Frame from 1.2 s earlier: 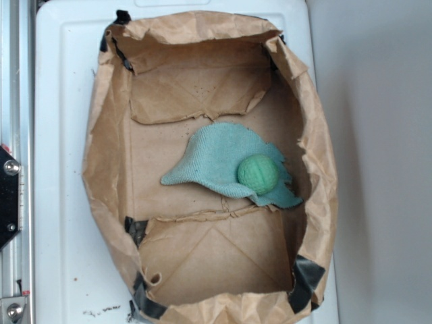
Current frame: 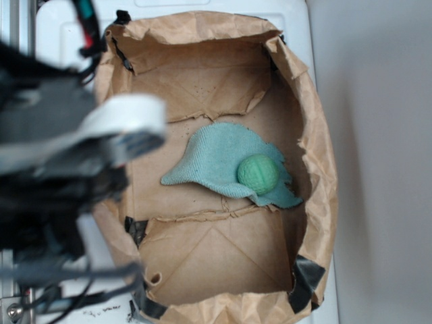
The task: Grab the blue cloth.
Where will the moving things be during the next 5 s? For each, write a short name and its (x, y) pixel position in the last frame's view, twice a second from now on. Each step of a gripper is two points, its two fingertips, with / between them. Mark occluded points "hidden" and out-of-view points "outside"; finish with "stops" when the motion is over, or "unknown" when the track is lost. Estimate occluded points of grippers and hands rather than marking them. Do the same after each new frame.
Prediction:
blue cloth: (229, 164) (229, 164) (229, 164) (229, 164) (229, 164) (229, 164) (229, 164) (230, 167) (234, 184) (234, 187) (234, 199)
green ball: (258, 174) (258, 174) (258, 174) (258, 174) (258, 174) (258, 174) (258, 174) (258, 177) (257, 190) (257, 186) (261, 162)
black robot gripper: outside outside outside (177, 201)/(175, 128) (180, 202)/(178, 130) (182, 215)/(182, 142) (196, 222)/(200, 147) (211, 224)/(218, 158) (216, 215)/(220, 200) (216, 215)/(220, 202) (223, 220)/(225, 205)

